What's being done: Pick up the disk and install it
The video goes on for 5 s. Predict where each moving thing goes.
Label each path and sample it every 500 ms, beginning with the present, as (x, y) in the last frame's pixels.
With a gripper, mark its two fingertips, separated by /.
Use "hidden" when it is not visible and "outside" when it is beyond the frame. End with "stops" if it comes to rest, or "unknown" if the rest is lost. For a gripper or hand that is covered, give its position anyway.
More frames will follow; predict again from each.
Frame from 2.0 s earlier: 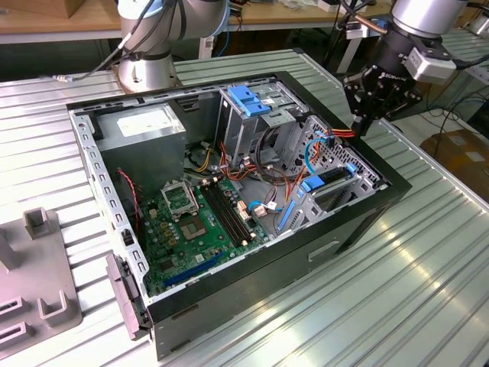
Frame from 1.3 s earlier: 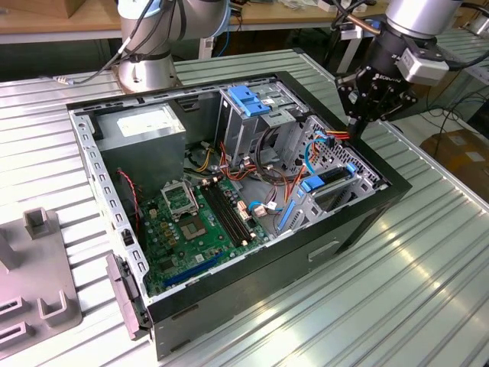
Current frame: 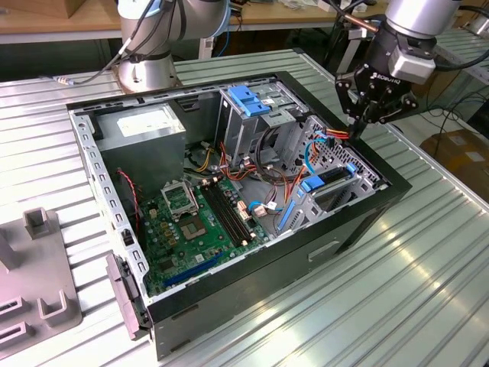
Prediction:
black SATA power connector: (352, 136) (347, 139) (345, 141) (344, 141) (343, 142) (342, 142) (341, 142) (340, 143) (337, 144) stops
gripper: (351, 132)/(355, 133) (346, 134)/(350, 135) (344, 135)/(348, 136) (344, 136)/(348, 137) (343, 136)/(347, 138) (343, 137)/(347, 139) (343, 137)/(346, 139) (342, 138)/(345, 140) (338, 140)/(342, 142) stops

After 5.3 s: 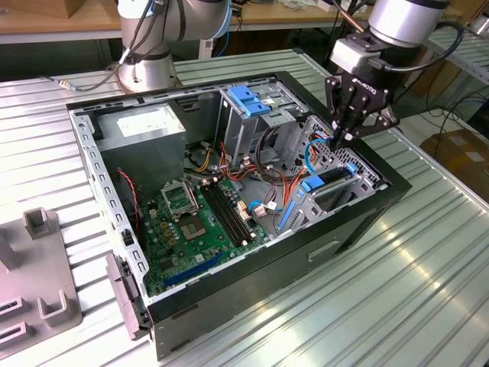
black SATA power connector: (335, 147) (335, 149) (336, 151) (338, 154) (340, 157) (340, 162) (338, 167) stops
gripper: (337, 141)/(340, 144) (341, 146)/(344, 148) (340, 145)/(343, 148) (342, 148)/(345, 151) (343, 151)/(346, 154) (342, 159)/(345, 162) (340, 161)/(343, 164) stops

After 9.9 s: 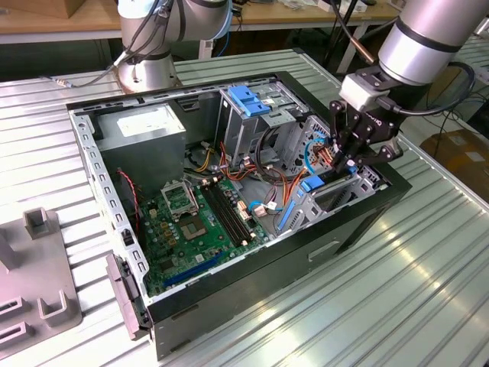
gripper: (339, 163)/(342, 167) (340, 158)/(346, 164) (343, 160)/(343, 161) (343, 160)/(343, 160) (344, 160)/(344, 160) (344, 160)/(344, 160) (344, 159)/(344, 159) (348, 152)/(348, 153) (348, 146)/(348, 146) (344, 139)/(344, 139) (338, 133)/(338, 133)

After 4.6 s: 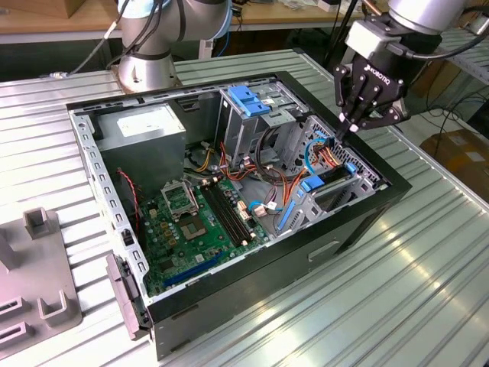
blue SATA data cable plug: (330, 142) (330, 142) (330, 142) (330, 142) (329, 143) (328, 144) (328, 144) (328, 148) (330, 152) (330, 156) (330, 158)
gripper: (344, 137)/(344, 137) (337, 133)/(337, 133) (335, 131)/(335, 132) (332, 130)/(340, 137) (331, 132)/(340, 139) (329, 134)/(337, 141) (332, 139)/(335, 141) (332, 141)/(335, 143) (334, 147)/(337, 149) (334, 151)/(337, 153) (335, 153)/(337, 156)

